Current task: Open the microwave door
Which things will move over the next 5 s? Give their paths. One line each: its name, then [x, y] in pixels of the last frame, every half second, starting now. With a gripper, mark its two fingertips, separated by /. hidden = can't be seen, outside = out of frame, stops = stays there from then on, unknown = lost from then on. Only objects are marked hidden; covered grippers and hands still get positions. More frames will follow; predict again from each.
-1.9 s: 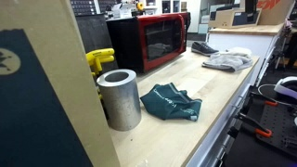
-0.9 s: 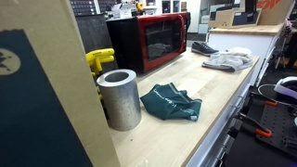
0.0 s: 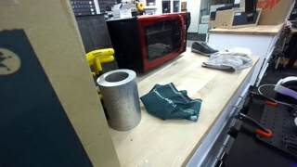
gripper: [252, 14]/[250, 21] [252, 14]/[250, 21] [258, 18]/[254, 26] [260, 14]/[253, 23] [244, 16]/[235, 24] [223, 18]/[214, 24] [201, 21]/[192, 25] [198, 22]/[190, 27] [199, 25]/[190, 29] [194, 27]/[186, 30] [193, 26]/[187, 31]

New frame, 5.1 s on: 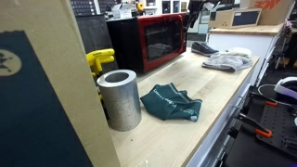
red microwave door: [163, 39] [163, 39] [163, 39] [163, 39] [164, 39] [166, 40] [168, 40] [172, 41] stops
gripper: [191, 27]/[185, 32] [183, 29]/[178, 33] [182, 32]/[180, 34] [182, 32]/[180, 34] [182, 31]/[181, 33] [193, 34]/[191, 37] [199, 35]/[198, 41] [206, 28]/[212, 30] [217, 5]/[227, 3] outside [182, 13]/[174, 13]

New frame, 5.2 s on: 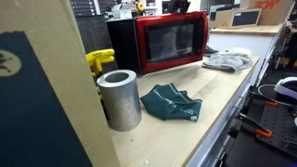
red microwave door: [173, 41] [174, 41] [175, 41] [177, 42] [179, 44] [182, 46] [183, 48] stops
gripper: [178, 18]/[170, 19] [177, 17]/[172, 17] [181, 23]/[181, 23] [183, 27]/[183, 27] [183, 24]/[182, 24] [177, 24]/[177, 24] [171, 23]/[171, 23] [167, 21]/[166, 21] [178, 13]/[177, 13] [182, 10]/[179, 13] [183, 12]/[180, 16]

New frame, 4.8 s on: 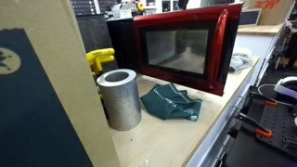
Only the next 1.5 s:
gripper: [182, 12]/[180, 16] [185, 8]/[179, 11] [192, 9]/[184, 12] [194, 11]/[185, 13]

